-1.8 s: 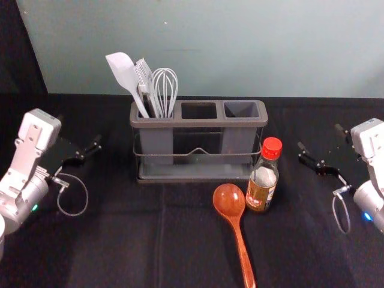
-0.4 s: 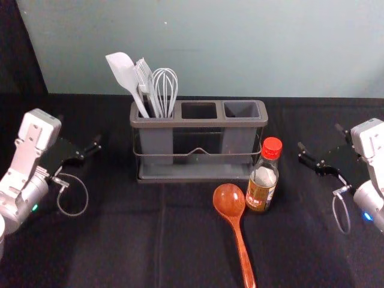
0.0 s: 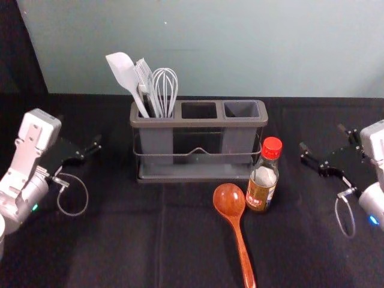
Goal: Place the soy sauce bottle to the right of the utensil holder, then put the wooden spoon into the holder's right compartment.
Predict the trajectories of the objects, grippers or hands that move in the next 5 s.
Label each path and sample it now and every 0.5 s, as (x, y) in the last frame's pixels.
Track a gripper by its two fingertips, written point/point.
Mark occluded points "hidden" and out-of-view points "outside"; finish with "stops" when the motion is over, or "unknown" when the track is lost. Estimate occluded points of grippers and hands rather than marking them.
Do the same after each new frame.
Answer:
soy sauce bottle with red cap: (263, 176) (263, 176) (263, 176) (263, 176) (263, 176) (264, 176) (265, 177) (279, 171) (291, 165) (297, 157) (293, 148)
robot's right gripper: (302, 147)/(337, 129) (300, 167)/(336, 147) (274, 173)/(308, 149) (249, 158)/(282, 135) (245, 158)/(277, 136) (252, 152)/(273, 139) (260, 150)/(273, 141) (275, 143)/(288, 135) (289, 138)/(303, 130) (292, 131)/(305, 122) (293, 122)/(303, 112)

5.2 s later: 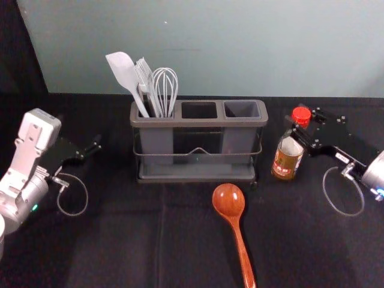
soy sauce bottle with red cap: (290, 145) (283, 139) (280, 138) stops
robot's right gripper: (286, 121)/(297, 111) (280, 114)/(291, 105) (276, 113)/(287, 105) (274, 114)/(285, 106) (274, 114)/(286, 106) (273, 115)/(289, 104) (270, 118)/(298, 99) (274, 117)/(304, 96) (282, 130)/(314, 106) (267, 162)/(300, 135) (249, 178)/(284, 152)

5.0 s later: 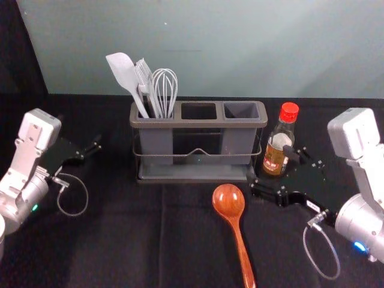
robot's right gripper: (249, 178)/(284, 152) (232, 182)/(268, 159) (231, 182)/(267, 159) (232, 182)/(268, 159) (225, 198)/(262, 178) (218, 216)/(257, 200) (218, 214)/(257, 200) (221, 214)/(259, 199) (223, 217)/(257, 198) (218, 215)/(251, 196) (213, 206)/(245, 189)

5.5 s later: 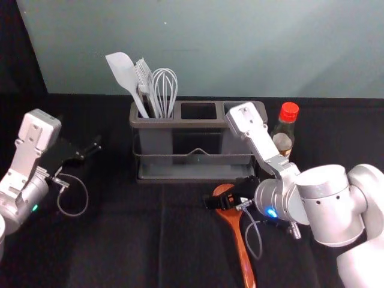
wooden spoon: (235, 229) (235, 229) (236, 229) (236, 229) (236, 229) (237, 226) (241, 217) (252, 192) (275, 149) (286, 113) (274, 86)
robot's right gripper: (206, 201)/(238, 183) (207, 202)/(238, 184) (210, 205)/(241, 187) (211, 206)/(242, 189) (211, 209)/(242, 191) (212, 208)/(239, 193) (212, 198)/(240, 181) (225, 168)/(257, 147) (249, 123)/(285, 102) (264, 89)/(303, 69) (253, 62)/(293, 41)

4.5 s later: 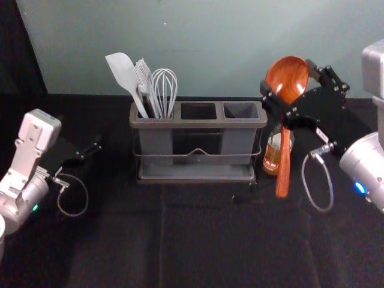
wooden spoon: (286, 113) (274, 86) (266, 65) (262, 46) (252, 35) (243, 35) (243, 42) (243, 55) (242, 71) (241, 84) (239, 97)
robot's right gripper: (264, 89)/(303, 69) (253, 62)/(293, 41) (244, 41)/(284, 17) (239, 25)/outside (230, 14)/outside (220, 14)/outside (222, 20)/outside (225, 36)/(260, 16) (223, 53)/(257, 33) (220, 63)/(256, 42) (221, 61)/(262, 38)

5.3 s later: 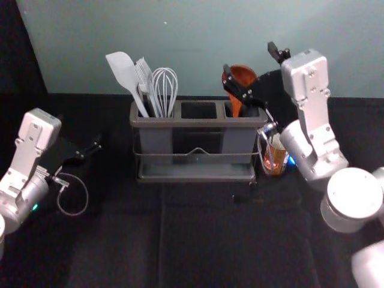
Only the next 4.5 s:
robot's right gripper: (227, 71)/(269, 49) (243, 103)/(288, 82) (260, 152)/(304, 133) (299, 169)/(343, 155) (330, 160)/(375, 149) (314, 148)/(353, 134) (299, 143)/(335, 127) stops

